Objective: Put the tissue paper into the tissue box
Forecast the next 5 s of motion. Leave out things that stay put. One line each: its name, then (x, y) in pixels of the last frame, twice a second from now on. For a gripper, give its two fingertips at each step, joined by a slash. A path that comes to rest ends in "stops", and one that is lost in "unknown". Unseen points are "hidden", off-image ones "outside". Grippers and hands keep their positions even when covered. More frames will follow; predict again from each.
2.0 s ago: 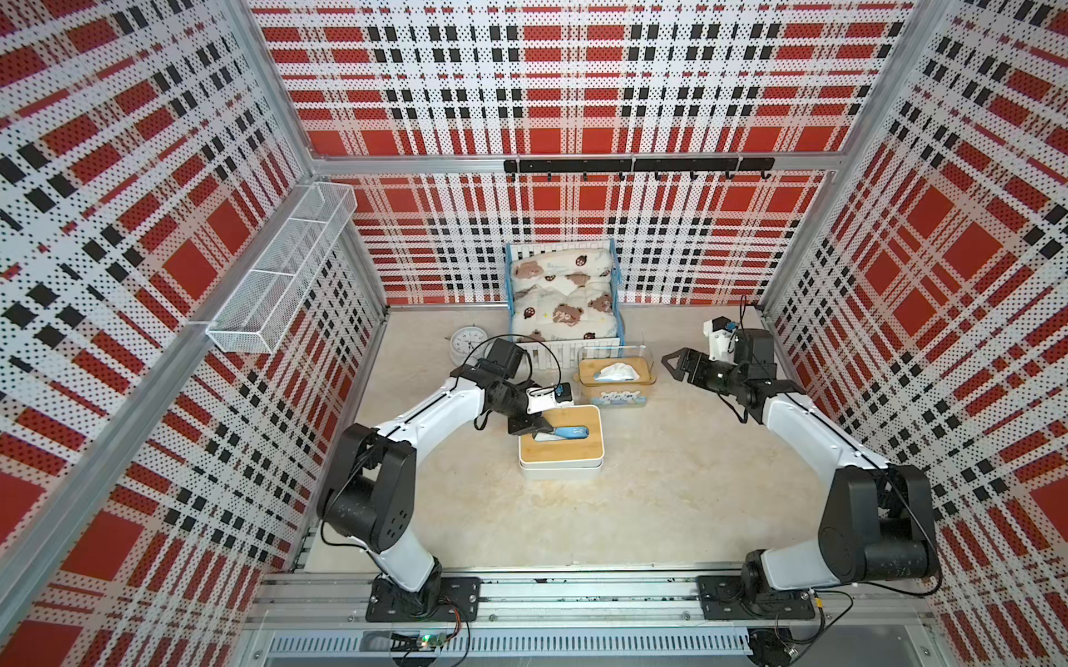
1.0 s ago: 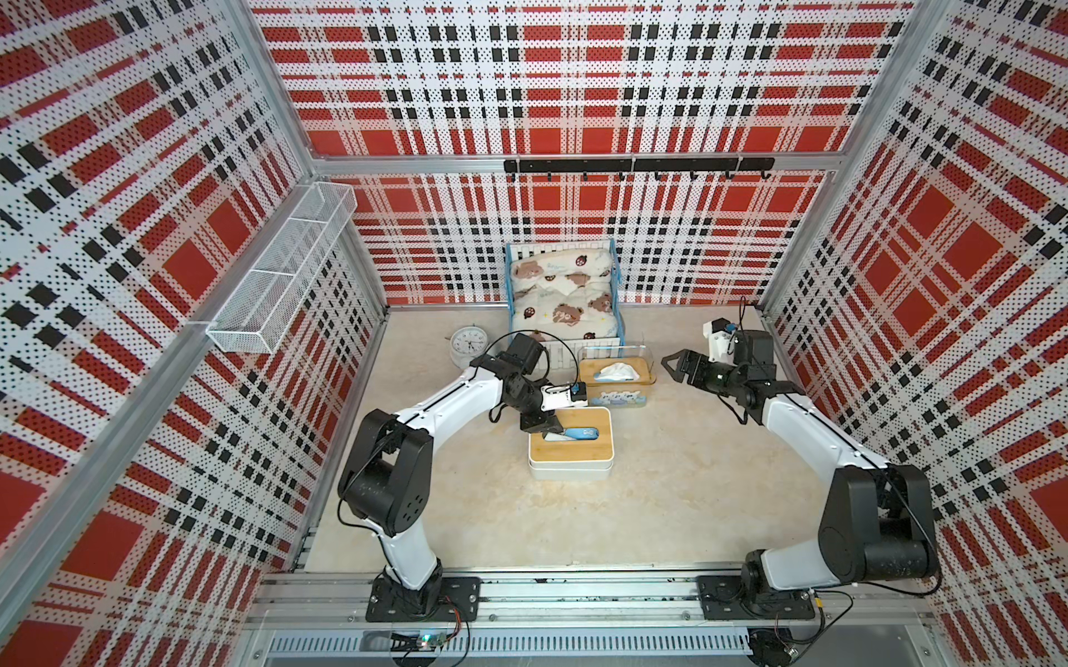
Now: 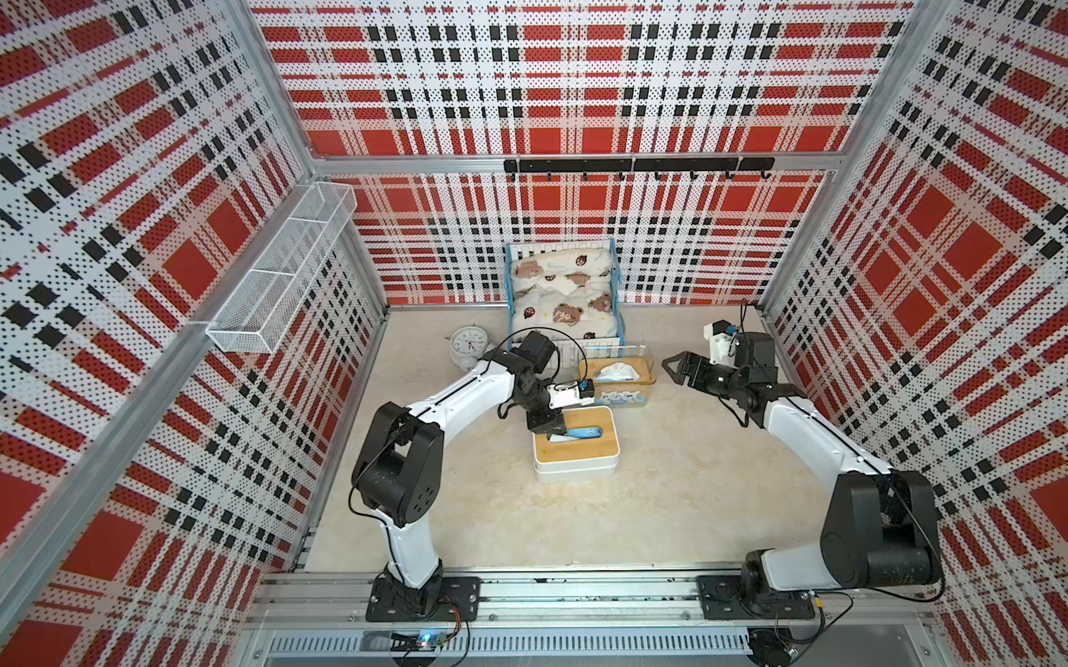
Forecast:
robot's left gripper: (561, 414)/(563, 433) (562, 413)/(566, 434) (560, 390)/(574, 425) (524, 407)/(554, 414) (535, 446)/(559, 444) (537, 447)/(558, 445) (539, 446)/(554, 444) (541, 447)/(556, 443) (542, 449)/(553, 443) (538, 451)/(556, 442) (530, 439)/(554, 430)
robot's right gripper: (664, 363)/(688, 372) (661, 365)/(686, 374) (629, 389)/(653, 392) (604, 435)/(619, 434) (602, 443)/(615, 444) (602, 440)/(618, 440) stops

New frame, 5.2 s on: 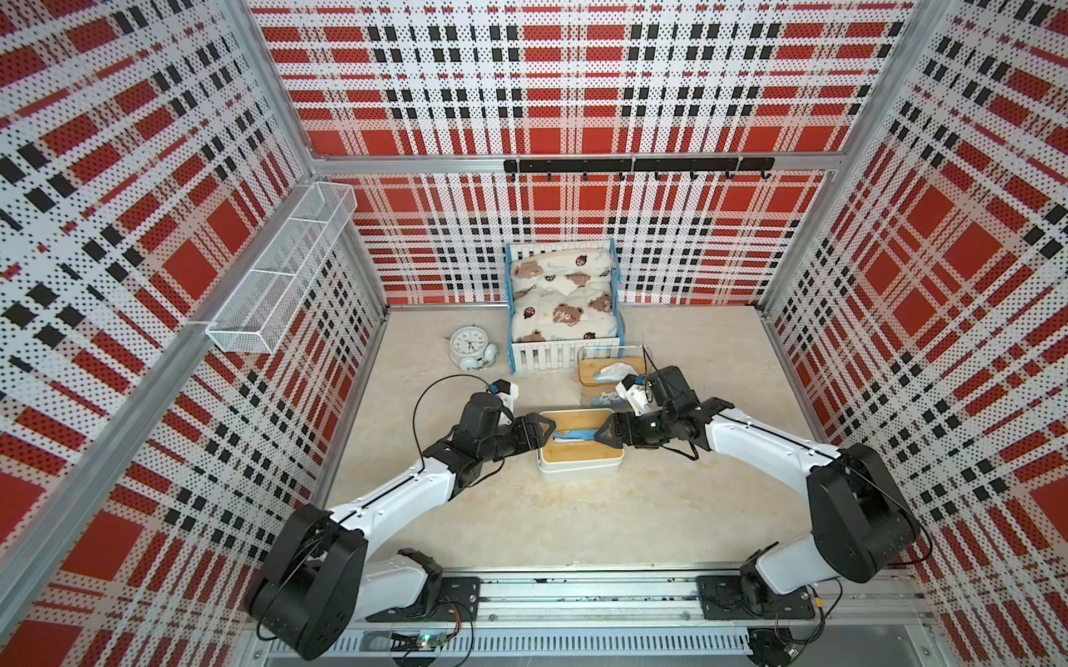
robot's left gripper: (533, 432)/(554, 425) (539, 442)/(553, 435) (533, 443)/(552, 437) (528, 446)/(550, 441) (536, 441)/(560, 436) (502, 402)/(530, 392) (489, 392)/(517, 382) stops
robot's right gripper: (595, 439)/(619, 440) (597, 438)/(618, 441) (602, 439)/(626, 439) (605, 440)/(625, 438) (603, 469)/(617, 465) (583, 448)/(602, 435) (561, 447)/(572, 436) (562, 448)/(570, 439) (562, 449)/(566, 444) (566, 445)/(568, 443) (568, 440)/(570, 438)

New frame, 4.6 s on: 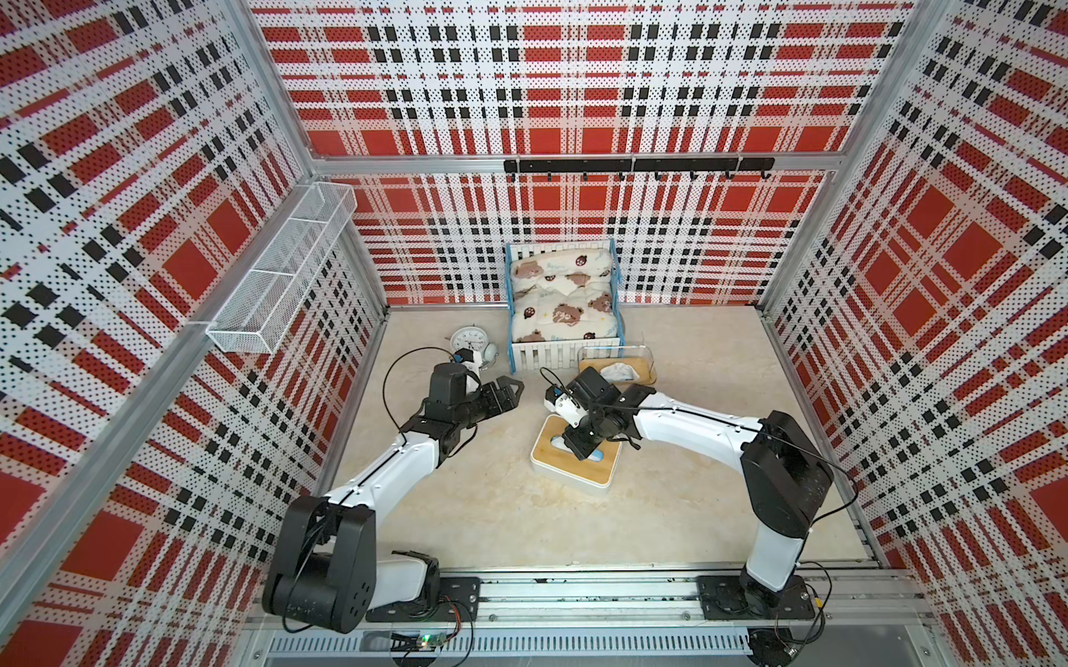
robot's left gripper: (494, 396)/(521, 385) (496, 396)/(523, 386) (497, 396)/(525, 386) (500, 397)/(527, 387) (511, 403)/(540, 396) stops
robot's right gripper: (567, 444)/(568, 442) (568, 437)/(569, 435) (566, 431)/(571, 426) (582, 450)/(592, 441) (584, 451)/(592, 445) (580, 452)/(587, 446) (586, 440)/(590, 436) (589, 441)/(600, 433) (586, 453)/(594, 447) (589, 446)/(590, 444) (593, 434)/(597, 432)

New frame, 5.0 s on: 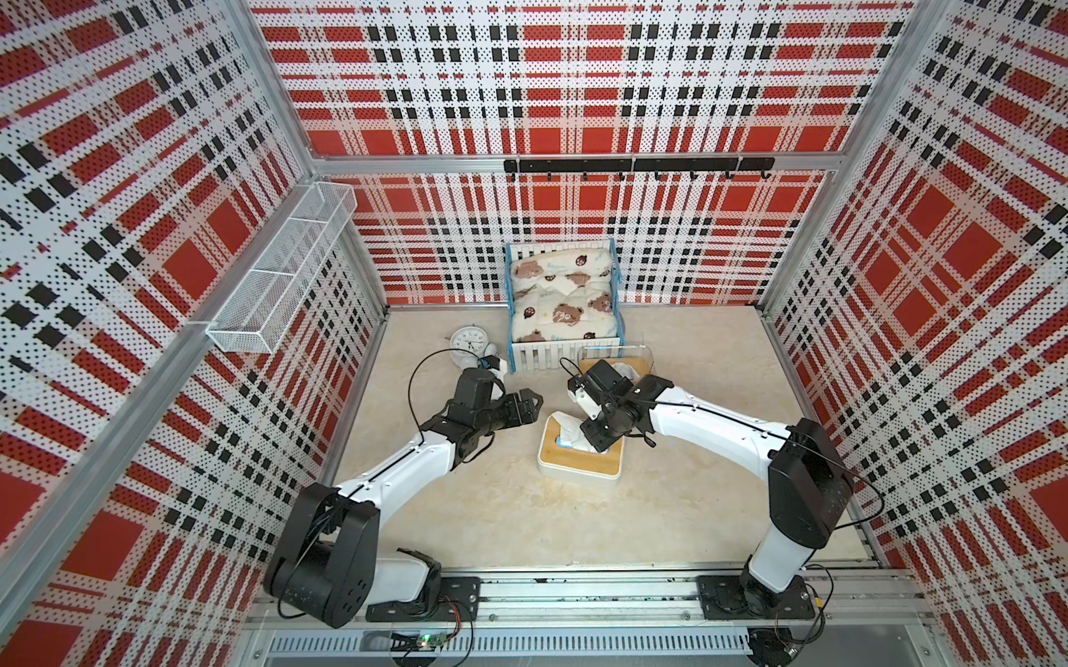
tissue paper in blue pack: (579, 437) (582, 435) (582, 435) (583, 433) (584, 431) (585, 432) (586, 431) (588, 426) (592, 415) stops
robot's left gripper: (512, 406)/(542, 400) (512, 406)/(542, 400) (512, 406)/(542, 400) (512, 405)/(542, 399) (512, 405)/(542, 399) (512, 405)/(542, 400) (522, 416)/(552, 411) (542, 446)/(568, 440) (545, 427)/(571, 420) (474, 383)/(508, 371) (385, 404)/(422, 377)
robot's right gripper: (593, 434)/(597, 432) (599, 429)/(609, 422) (578, 452)/(591, 442) (593, 427)/(606, 422) (592, 422)/(612, 412) (592, 431)/(613, 420) (612, 432)/(633, 426) (607, 453)/(627, 452) (615, 416)/(634, 419) (673, 366)/(711, 369) (704, 390)/(750, 397)

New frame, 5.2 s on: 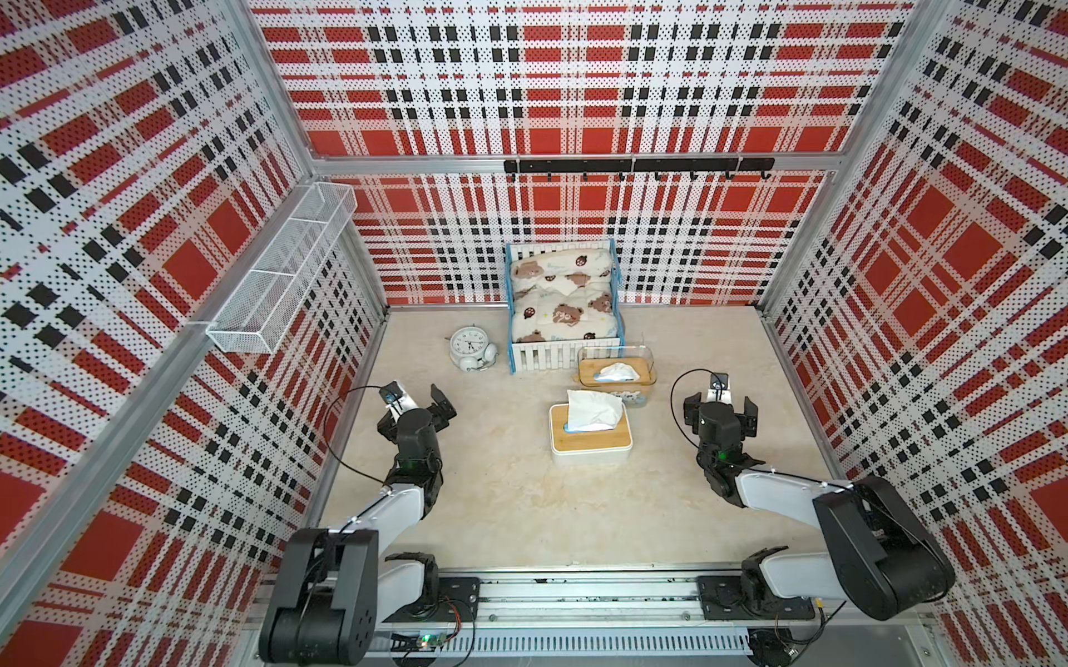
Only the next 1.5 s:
robot's left gripper: (392, 408)/(432, 387) (405, 395)/(446, 384) (410, 389)/(452, 381) (410, 388)/(452, 380)

